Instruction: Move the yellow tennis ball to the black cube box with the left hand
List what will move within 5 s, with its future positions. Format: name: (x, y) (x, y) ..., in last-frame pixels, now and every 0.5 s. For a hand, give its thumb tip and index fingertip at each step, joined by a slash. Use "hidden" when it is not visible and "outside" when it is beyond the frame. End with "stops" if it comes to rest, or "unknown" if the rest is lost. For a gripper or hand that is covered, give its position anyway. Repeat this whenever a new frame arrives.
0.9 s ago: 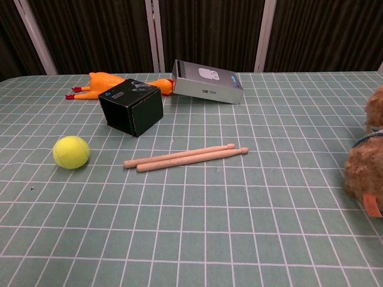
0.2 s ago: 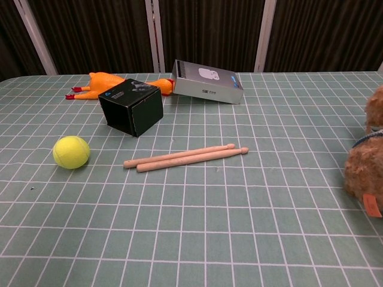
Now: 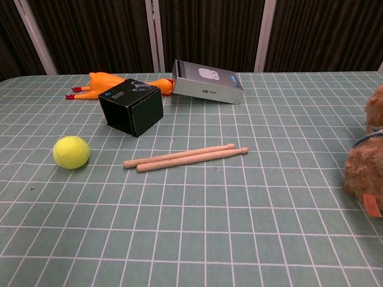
yellow tennis ball: (71, 152) (71, 152) (71, 152) (75, 146) (81, 138) (83, 135) (87, 131) (95, 123) (99, 119) (106, 116) (109, 114)
left robot hand: outside (21, 196)/(38, 185) (45, 190)/(60, 179) (53, 184)/(73, 168) (66, 169)/(85, 153) (56, 170)/(76, 157) (56, 160)/(74, 149) (65, 155)/(84, 142) (73, 152)/(90, 141) (84, 144)/(97, 136) (94, 138)/(107, 130)

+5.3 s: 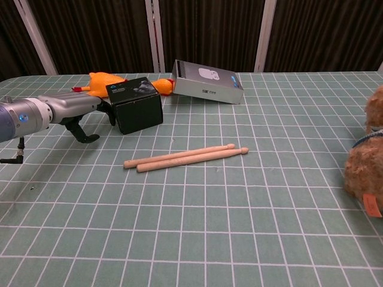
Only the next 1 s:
left robot hand: (99, 136)/(114, 125) (99, 137)/(117, 122) (49, 152)/(79, 100)

